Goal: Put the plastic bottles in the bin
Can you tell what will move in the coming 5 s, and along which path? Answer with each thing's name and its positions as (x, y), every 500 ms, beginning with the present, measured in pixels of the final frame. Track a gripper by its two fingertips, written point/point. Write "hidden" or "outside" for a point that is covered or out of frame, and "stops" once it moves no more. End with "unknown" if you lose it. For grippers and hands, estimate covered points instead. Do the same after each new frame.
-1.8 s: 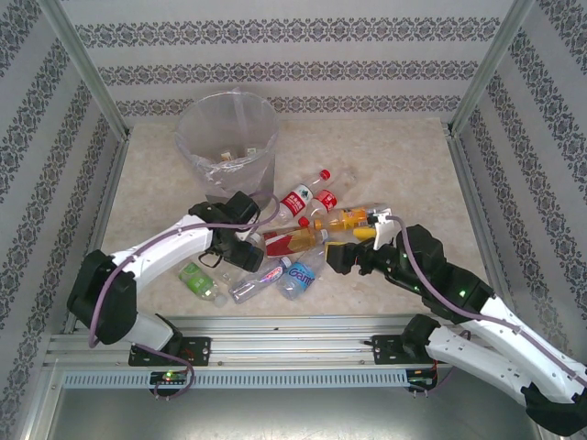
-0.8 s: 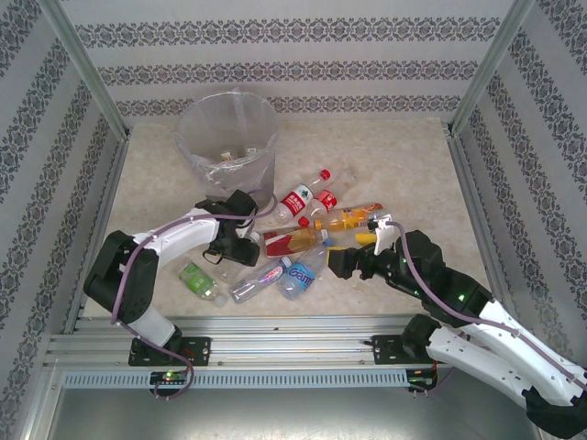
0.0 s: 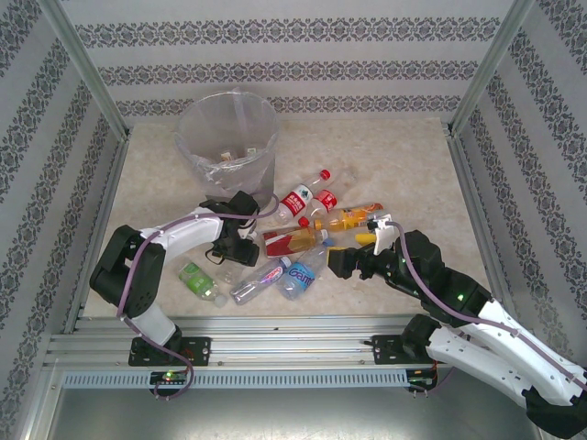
blue-label water bottle with white cap: (238, 259) (238, 252) (249, 233) (260, 213) (260, 182) (244, 133) (231, 98) (231, 119) (231, 139) (231, 155) hidden
robot's left gripper: (230, 256)/(249, 262) (229, 249)/(247, 255) (240, 242)/(258, 251) (255, 236)/(270, 246) (260, 178)/(278, 186) (244, 125)/(263, 129) (223, 103)/(243, 102) (212, 122)/(233, 119) (207, 144)/(229, 141) (202, 140)/(235, 135) (218, 129)/(251, 134)
robot's right gripper: (328, 249)/(354, 238) (327, 249)/(353, 238) (320, 239)/(347, 226) (305, 217)/(332, 201) (295, 209)/(322, 189) (287, 204)/(314, 179) (287, 205)/(315, 181) (289, 207)/(317, 183) (291, 207)/(320, 185) (294, 204)/(324, 185) (307, 199)/(339, 192)

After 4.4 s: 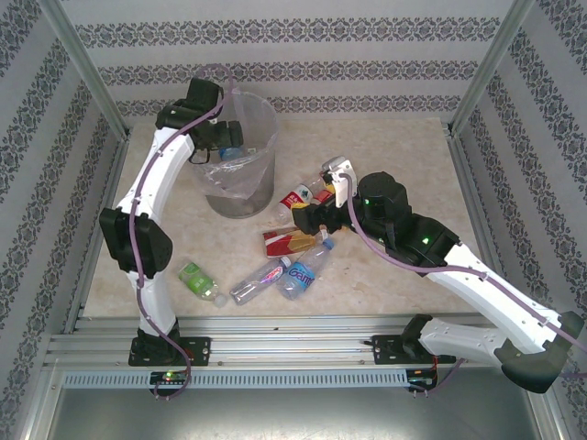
orange juice bottle: (349, 218) (349, 218) (349, 218) (349, 218) (349, 218) (355, 218) (360, 217) (367, 212) (366, 209) (362, 186) (347, 176)
water bottle with blue cap: (305, 270) (305, 270) (305, 270) (305, 271) (305, 271) (310, 277) (315, 283) (313, 296) (320, 295) (330, 292) (332, 291)
robot's left gripper: (202, 144)/(233, 139) (208, 125)/(243, 126) (275, 182)/(299, 202) (303, 204)/(323, 225) (311, 216)/(330, 237) (309, 213)/(328, 234) (302, 208)/(323, 230) (297, 205)/(319, 227) (300, 201)/(323, 222) (311, 199)/(332, 214) (324, 188)/(344, 202)
robot's right gripper: (294, 205)/(323, 185) (299, 203)/(331, 193) (350, 195)/(381, 206) (362, 201)/(383, 221) (362, 202)/(377, 225) (359, 204)/(371, 227) (369, 204)/(376, 219) (379, 194)/(387, 206) (376, 192)/(385, 202) (369, 165)/(380, 173) (342, 161)/(354, 165)

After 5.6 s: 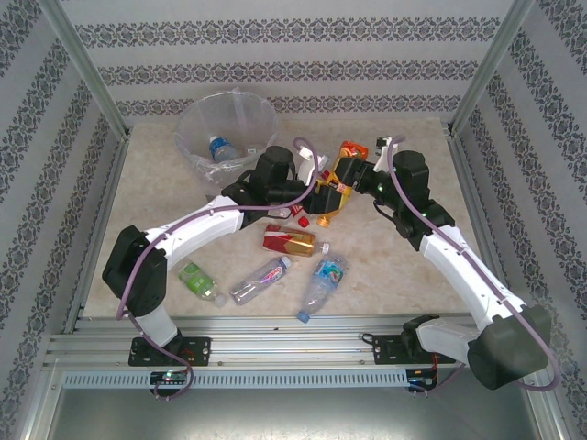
orange juice bottle: (341, 181) (332, 172) (307, 138) (270, 106) (245, 106) (250, 121) (238, 153) (234, 161) hidden hidden hidden
robot's left gripper: (334, 191)/(344, 198) (327, 183)/(336, 188) (308, 152)/(320, 156) (252, 115)/(270, 119) (238, 119)/(255, 122) (239, 125)/(262, 127) (238, 124)/(263, 125) (232, 112)/(264, 118) (255, 160)/(283, 176) (275, 200)/(293, 219) (278, 204)/(295, 224)
robot's right gripper: (337, 162)/(351, 166) (337, 163)/(358, 168) (347, 179)/(372, 179) (348, 184)/(374, 185) (349, 186)/(376, 186) (349, 187)/(376, 188) (349, 188)/(376, 189) (349, 196)/(376, 202) (337, 230)/(365, 241) (331, 261)/(359, 276) (325, 261)/(348, 277)

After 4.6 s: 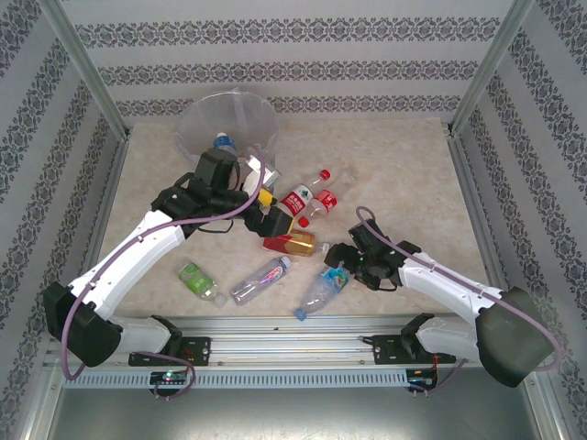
water bottle with blue cap: (324, 289) (315, 284) (320, 292) (322, 290) (324, 258) (326, 225) (327, 230) (328, 230) (325, 222) (311, 181) (271, 123)
robot's left gripper: (277, 202)/(295, 222) (279, 204)/(295, 224) (280, 205)/(297, 226) (282, 207)/(298, 228) (289, 213)/(305, 232) (309, 217)/(327, 232) (326, 216)/(339, 228) (333, 222)/(342, 231) (332, 216)/(341, 225) (317, 184)/(327, 193) (267, 103)/(281, 108)
robot's right gripper: (331, 262)/(358, 277) (324, 260)/(347, 276) (324, 263)/(347, 283) (328, 264)/(343, 279) (333, 221)/(349, 233) (323, 194)/(340, 199) (325, 197)/(343, 202) (327, 197)/(346, 202) (337, 192)/(360, 200) (339, 196)/(358, 200) (340, 197)/(360, 199)

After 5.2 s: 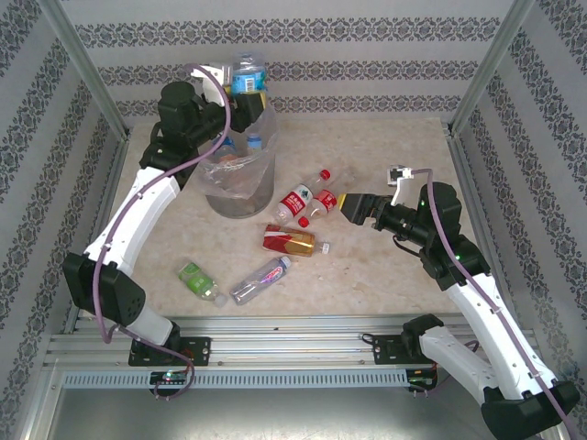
water bottle with blue cap: (250, 101) (229, 99) (219, 108) (217, 119) (216, 131) stops
clear cola bottle with red label: (328, 196) (328, 196) (328, 196) (328, 196) (328, 196) (328, 196) (328, 196) (328, 196) (328, 196) (333, 190) (341, 183)
robot's left gripper: (248, 89)/(262, 94) (222, 86)/(239, 91) (209, 102)/(229, 108) (192, 98)/(226, 106) (197, 100)/(232, 110) (253, 160)/(281, 177) (274, 199)/(301, 214) (287, 213)/(314, 226) (293, 214)/(319, 229) (294, 214)/(320, 228) (309, 204)/(333, 216)
robot's right gripper: (340, 198)/(360, 199) (340, 197)/(360, 199) (339, 197)/(359, 199) (338, 196)/(358, 199) (339, 195)/(361, 203) (335, 199)/(357, 214) (337, 182)/(355, 199) (342, 169)/(357, 188) (340, 173)/(354, 190) (343, 171)/(353, 184) (354, 148)/(367, 157)

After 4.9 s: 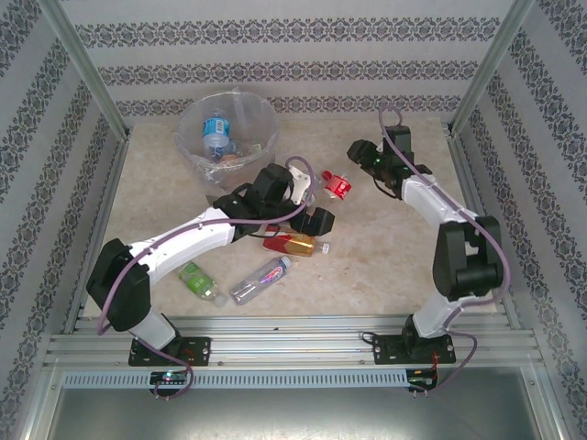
clear cola bottle with red label: (341, 181) (340, 192) (340, 202) (340, 196) (327, 174) (288, 109) (245, 67) (240, 79) (237, 97) (241, 112) (246, 126)
robot's left gripper: (307, 208)/(332, 220) (320, 190)/(343, 203) (336, 192)/(349, 200) (338, 191)/(348, 198) (324, 173)/(333, 179) (290, 102)/(301, 109) (238, 65)/(253, 69) (233, 76)/(248, 79) (223, 91)/(248, 97) (206, 73)/(242, 81) (214, 103)/(247, 112)
robot's right gripper: (353, 151)/(366, 161) (344, 154)/(360, 159) (339, 163)/(356, 165) (339, 165)/(363, 168) (347, 175)/(370, 178) (349, 176)/(371, 177) (349, 178)/(371, 180) (349, 180)/(371, 182) (347, 183)/(369, 186) (346, 184)/(368, 189) (338, 181)/(358, 193)

